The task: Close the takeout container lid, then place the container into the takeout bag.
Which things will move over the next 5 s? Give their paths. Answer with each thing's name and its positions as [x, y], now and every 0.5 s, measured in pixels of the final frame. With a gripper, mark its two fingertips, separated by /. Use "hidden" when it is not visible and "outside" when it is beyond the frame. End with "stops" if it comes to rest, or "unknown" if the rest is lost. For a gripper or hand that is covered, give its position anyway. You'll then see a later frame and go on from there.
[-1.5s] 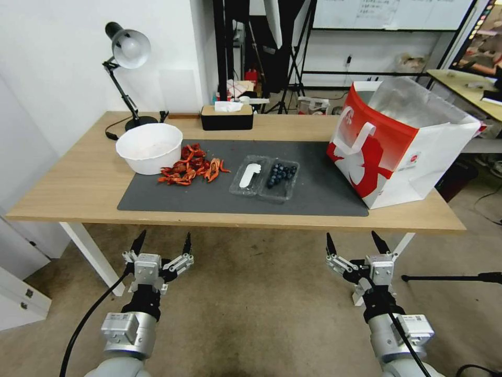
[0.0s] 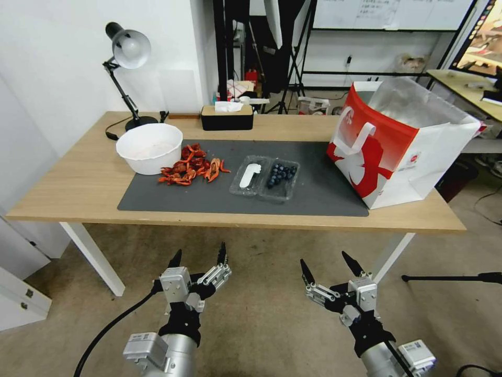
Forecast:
robot's left gripper: [183, 250]/[224, 243] [184, 248]/[225, 243] [183, 239]/[223, 238] [181, 235]/[220, 237] [188, 234]/[225, 237] [181, 235]/[218, 236] [173, 237]/[210, 236] stops
robot's right gripper: [341, 253]/[302, 261] [344, 251]/[305, 259] [347, 250]/[307, 258] [347, 249]/[308, 256] [364, 227]/[323, 235] [346, 200]/[311, 212] [315, 190]/[286, 204] [307, 190]/[280, 205] [305, 189]/[279, 204] [306, 186]/[280, 201] [309, 185]/[283, 199]

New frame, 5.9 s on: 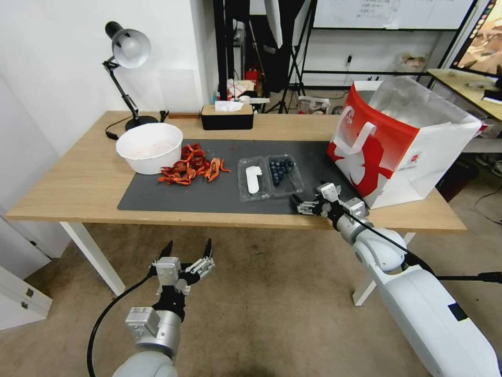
robot's left gripper: [173, 242]/[210, 239] [173, 242]/[210, 239] [177, 242]/[214, 240] [184, 240]/[221, 241] [210, 226]/[241, 224] [241, 205]/[256, 185] [280, 201]/[298, 180] [284, 200]/[303, 178] [277, 199]/[295, 178] [271, 200]/[288, 178] [266, 199]/[281, 177]
robot's right gripper: [320, 182]/[293, 195] [323, 185]/[296, 198] [347, 203]/[313, 215] [368, 236]/[328, 241] [370, 242]/[330, 247] [365, 244]/[324, 250] [367, 246]/[324, 252] [367, 249]/[324, 254] [364, 250]/[322, 255] stops

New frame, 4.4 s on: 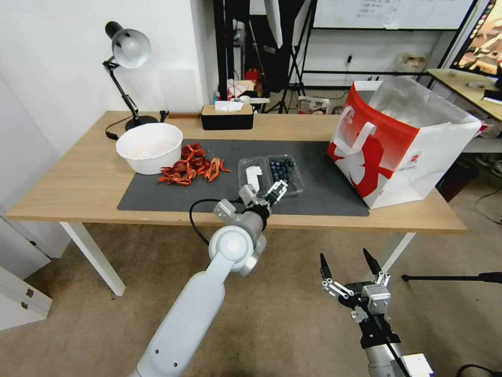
clear plastic blueberry container: [271, 177] [271, 177] [271, 175] [274, 172] [280, 172] [286, 171] [289, 170] stops
robot's left gripper: [272, 200]/[288, 178] [267, 199]/[283, 177] [263, 195]/[276, 172] [260, 183]/[276, 163] [264, 172]/[285, 158] [288, 166]/[311, 155] [303, 178]/[325, 161] [303, 180]/[315, 172] [307, 179]/[308, 179] [314, 178]/[314, 178] [308, 177]/[308, 177]
robot's right gripper: [362, 250]/[321, 255] [361, 251]/[320, 256] [359, 252]/[318, 257] [358, 252]/[317, 258] [358, 252]/[317, 258] [361, 251]/[320, 257] [364, 249]/[322, 255] [373, 237]/[331, 241] [388, 203]/[366, 190] [373, 193]/[363, 172] [362, 191]/[353, 170]

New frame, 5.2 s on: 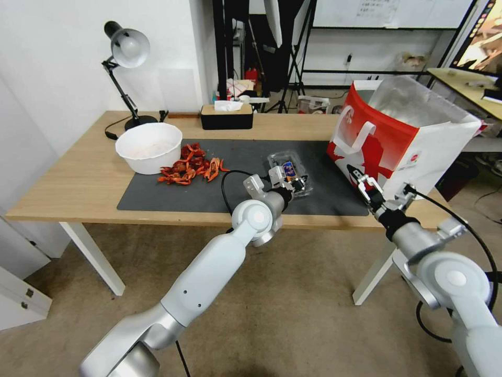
robot's right gripper: [356, 185]/[347, 164] [348, 176]/[333, 158] [343, 177]/[324, 163] [338, 172]/[316, 161] [326, 166]/[305, 155] [314, 166]/[293, 156] [312, 167]/[290, 159] [310, 168]/[288, 160] [309, 171]/[287, 163] [308, 171]/[286, 162] [305, 173]/[285, 165]

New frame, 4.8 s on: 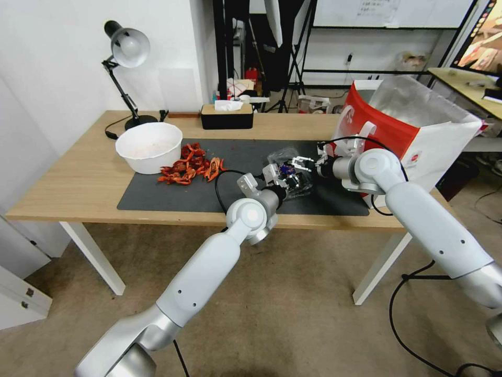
clear plastic blueberry container: [289, 173] [289, 173] [290, 174] [290, 175] [292, 174] [289, 172] [294, 143] [298, 114] [313, 91] [374, 91] [435, 91]
robot's left gripper: [302, 174]/[302, 174] [301, 174]/[301, 174] [302, 173]/[302, 173] [300, 172]/[300, 172] [291, 176]/[291, 176] [275, 182]/[275, 182] [238, 195]/[247, 195] [191, 212]/[220, 217] [175, 239]/[208, 241] [186, 244]/[219, 245] [191, 245]/[224, 246]
robot's right gripper: [307, 172]/[285, 163] [300, 174]/[286, 168] [298, 172]/[296, 171] [300, 170]/[300, 170] [301, 166]/[301, 166] [299, 164]/[299, 164] [295, 161]/[294, 161] [290, 133]/[290, 133] [340, 67]/[340, 67] [439, 49]/[438, 49] [459, 83]/[459, 83]

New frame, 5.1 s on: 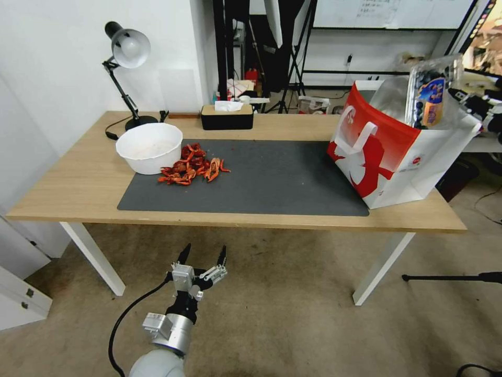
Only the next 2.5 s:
robot's right gripper: [456, 89]/[456, 89] [462, 93]/[448, 83] [452, 94]/[419, 86] [456, 117]/[408, 126] [449, 196]/[403, 195] [420, 238]/[380, 234]

